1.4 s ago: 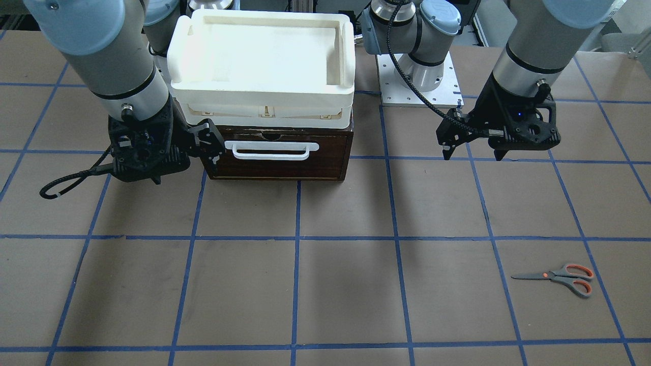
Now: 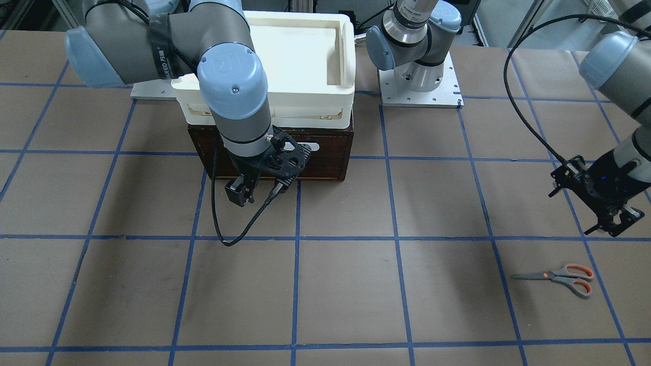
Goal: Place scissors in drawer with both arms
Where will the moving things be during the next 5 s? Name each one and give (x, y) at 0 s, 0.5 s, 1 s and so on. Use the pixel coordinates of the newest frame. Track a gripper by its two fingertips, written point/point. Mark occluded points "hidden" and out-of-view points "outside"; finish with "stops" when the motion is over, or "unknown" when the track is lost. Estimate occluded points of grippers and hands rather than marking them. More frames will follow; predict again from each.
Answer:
grey and orange scissors: (561, 279) (561, 279) (561, 279) (561, 279) (561, 279) (561, 279) (561, 272) (559, 262) (553, 250) (546, 239) (545, 238)
robot's left gripper: (583, 231)/(550, 197) (581, 258)/(561, 222) (569, 280)/(556, 244) (566, 294)/(556, 258) (558, 298)/(549, 263) (556, 296)/(549, 266) (554, 288)/(551, 276) (553, 280)/(552, 267) (542, 251)/(541, 237) (533, 242)/(532, 229) (533, 242)/(532, 229)
robot's right gripper: (273, 165)/(250, 199) (270, 163)/(261, 202) (272, 158)/(268, 197) (271, 153)/(268, 191) (270, 152)/(267, 190) (270, 151)/(266, 189) (270, 152)/(266, 190) (270, 155)/(266, 193) (270, 157)/(266, 195) stops

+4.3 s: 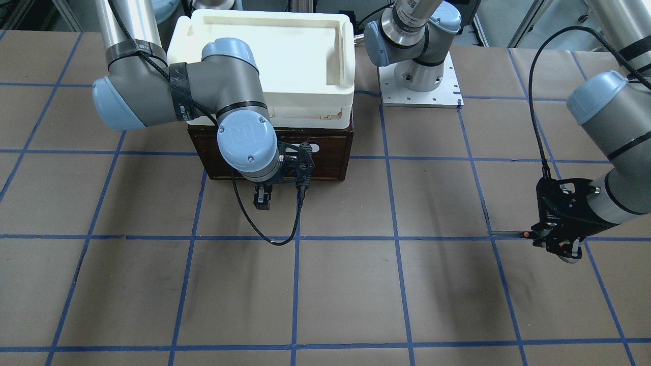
grey and orange scissors: (546, 239) (545, 238) (545, 237) (544, 237) (544, 237) (544, 237) (544, 237) (542, 237) (541, 237) (538, 237) (515, 236)
wooden drawer with white handle: (276, 148) (276, 149) (275, 152) (275, 154) (274, 158) (273, 162) (272, 167) (271, 172) (270, 177) stops
robot's left gripper: (534, 244)/(533, 230) (533, 242)/(532, 229) (533, 242)/(531, 228) (532, 242)/(531, 228) (533, 241)/(531, 228) (532, 241)/(531, 228) (532, 241)/(531, 228) (531, 241)/(530, 228) (530, 241)/(529, 228) (529, 242)/(528, 228) (519, 242)/(519, 229)
robot's right gripper: (270, 157)/(266, 195) (270, 160)/(266, 198) (271, 167)/(268, 205) (274, 181)/(271, 219) (274, 192)/(272, 231) (274, 203)/(271, 242) (273, 212)/(271, 252) (270, 222)/(267, 263) (270, 234)/(266, 275) (270, 235)/(266, 277) (268, 222)/(259, 265)

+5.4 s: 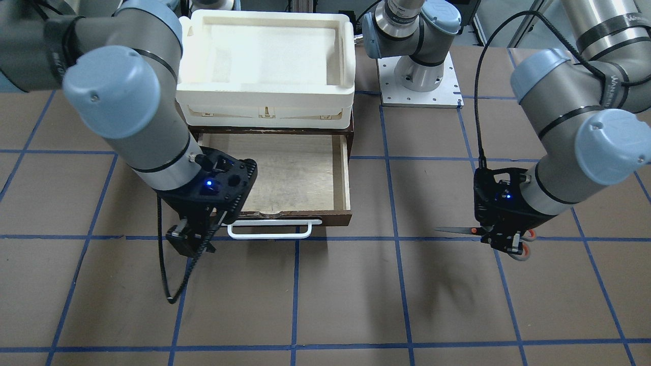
grey and orange scissors: (494, 236) (439, 214) (383, 193) (348, 184) (319, 178) (303, 177) (302, 182) (303, 188) stops
robot's left gripper: (485, 239)/(484, 226) (424, 223)/(424, 209) (371, 195)/(372, 182) (329, 183)/(332, 171) (305, 176)/(308, 164) (294, 179)/(298, 167) (294, 181)/(298, 169) (296, 181)/(299, 161) (335, 183)/(324, 162) (411, 177)/(365, 158) (475, 168)/(425, 162)
robot's right gripper: (236, 204)/(215, 250) (185, 173)/(143, 213) (180, 146)/(123, 169) (172, 121)/(113, 133) (175, 115)/(117, 121) (175, 117)/(118, 121) (166, 119)/(107, 121) (160, 100)/(100, 100) (158, 78)/(99, 76) (155, 85)/(96, 84) (164, 95)/(105, 96)

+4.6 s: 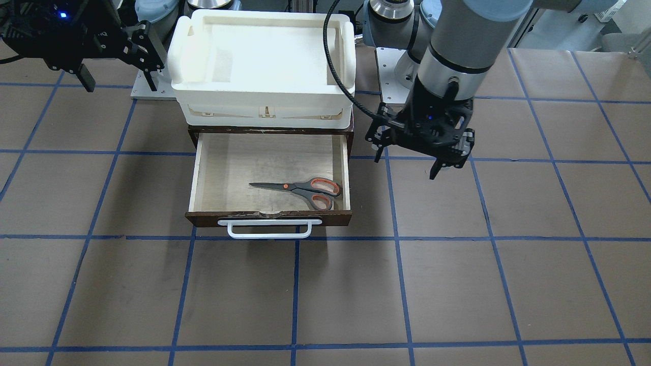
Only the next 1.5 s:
robot's left gripper: (427, 175)/(378, 159) (481, 166)/(432, 162) (488, 156)/(439, 157) (479, 154)/(432, 153)
robot's right gripper: (155, 87)/(95, 86) (169, 97)/(110, 100) (174, 124)/(116, 128) (171, 131)/(114, 133)

